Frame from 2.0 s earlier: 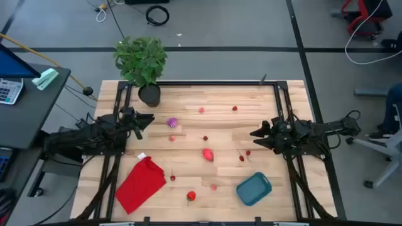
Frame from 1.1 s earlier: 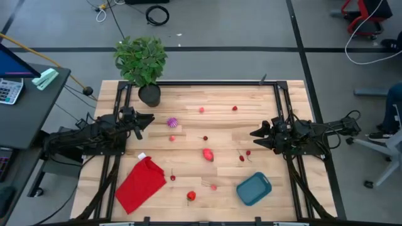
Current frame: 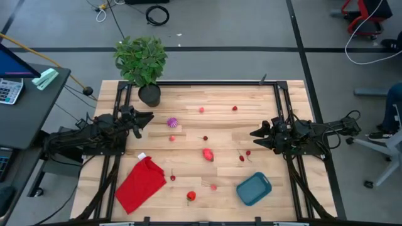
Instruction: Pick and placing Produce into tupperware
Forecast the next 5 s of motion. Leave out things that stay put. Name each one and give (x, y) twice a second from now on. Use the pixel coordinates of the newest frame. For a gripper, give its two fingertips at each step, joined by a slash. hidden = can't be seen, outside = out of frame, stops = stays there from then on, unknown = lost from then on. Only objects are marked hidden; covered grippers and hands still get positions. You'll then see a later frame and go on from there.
robot's left gripper: (153, 113)/(154, 115) (141, 101)/(142, 105) (137, 90)/(139, 94) (130, 65)/(132, 69) (103, 50)/(105, 54) (120, 65)/(121, 68) (143, 93)/(146, 95) (165, 102)/(168, 106) (175, 114)/(177, 117) (179, 113)/(181, 117) (179, 113)/(182, 117)
robot's right gripper: (253, 141)/(250, 134) (253, 141)/(250, 134) (257, 128)/(254, 120) (269, 115)/(267, 102) (258, 101)/(256, 87) (237, 114)/(237, 99) (219, 132)/(221, 118) (214, 137)/(217, 124) (211, 152)/(212, 140) (209, 151)/(211, 139) (245, 150)/(252, 140)

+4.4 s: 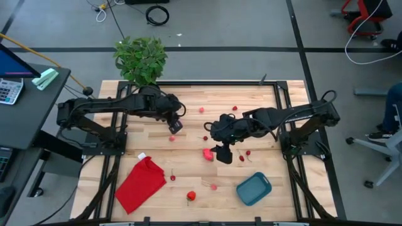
round red cherry: (248, 153) hidden hidden hidden hidden hidden hidden hidden hidden (253, 183) (253, 183)
robot's left gripper: (178, 114)/(180, 117) (179, 113)/(182, 117) (180, 113)/(182, 117) (180, 113)/(182, 117) (181, 112)/(184, 116) (182, 112)/(184, 116) (182, 112)/(184, 116) (184, 111)/(187, 114) stops
robot's right gripper: (210, 151)/(212, 139) (240, 147)/(246, 136) (245, 157)/(252, 149) (244, 156)/(252, 150) (244, 156)/(250, 151) (245, 155)/(248, 152) (244, 168)/(246, 165) (258, 189)/(260, 186) (252, 189)/(256, 183) (236, 165)/(240, 161) (232, 159)/(236, 154)

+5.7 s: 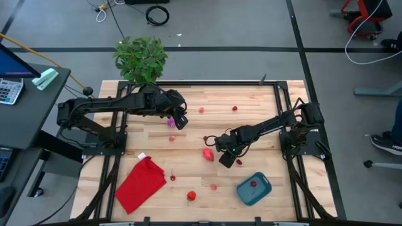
dark red oblong cherry: (239, 162) (243, 170) (248, 179) (250, 184) (249, 189) (248, 193) stops
robot's right gripper: (229, 157)/(231, 153) (230, 155)/(230, 155) (236, 160)/(236, 160) (249, 185)/(249, 185) (247, 185)/(248, 184) (238, 168)/(239, 165) (233, 123)/(234, 121) (230, 111)/(233, 108) (229, 108)/(236, 103) (228, 112)/(234, 106) (229, 111)/(236, 107)

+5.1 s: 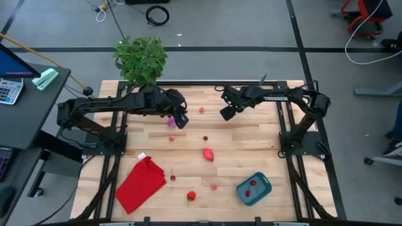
robot's right gripper: (230, 112)/(236, 107) (231, 112)/(238, 108) (230, 110)/(236, 107) (230, 110)/(236, 106) (232, 112)/(237, 108) (231, 111)/(237, 108) (231, 111)/(235, 109) (229, 121)/(233, 119) (240, 155)/(243, 153) (256, 188)/(260, 185) (253, 192)/(257, 189)

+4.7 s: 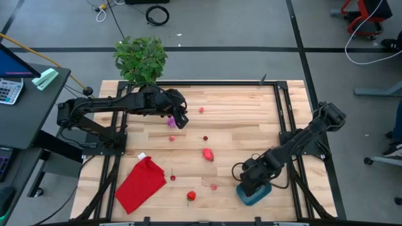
large pink-red strawberry: (208, 154) (208, 154) (208, 154) (208, 154) (208, 154) (208, 154) hidden hidden hidden (207, 153) (214, 160)
robot's left gripper: (185, 108)/(188, 111) (185, 108)/(188, 111) (185, 108)/(187, 112) (191, 111)/(192, 115) (199, 135)/(198, 140) (210, 148)/(204, 159) (214, 154)/(206, 163) (211, 146)/(205, 156) (211, 147)/(204, 157) (210, 147)/(205, 158) (213, 148)/(211, 156)
robot's right gripper: (255, 189)/(259, 186) (252, 192)/(256, 188) (245, 187)/(251, 181) (230, 150)/(235, 146) (229, 138)/(234, 134) (230, 130)/(236, 126) (231, 128)/(236, 124) stops

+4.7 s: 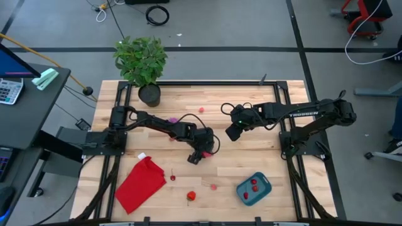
large pink-red strawberry: (207, 153) (219, 164) (232, 175) (244, 184) (250, 185) (249, 187) stops
robot's left gripper: (210, 147)/(206, 157) (223, 147)/(222, 155) (242, 162)/(240, 172) (252, 182)/(250, 193) (257, 184)/(256, 194) (252, 182)/(250, 192) (250, 182)/(248, 193) (229, 173)/(229, 182) (204, 182)/(205, 191) (190, 199)/(197, 206) (185, 202)/(193, 208)
robot's right gripper: (231, 128)/(236, 124) (239, 128)/(244, 124) (268, 130)/(274, 125) (265, 131)/(271, 126) (263, 132)/(268, 126) (261, 131)/(265, 125) (259, 132)/(264, 126) (259, 132)/(263, 126) (258, 133)/(261, 126) stops

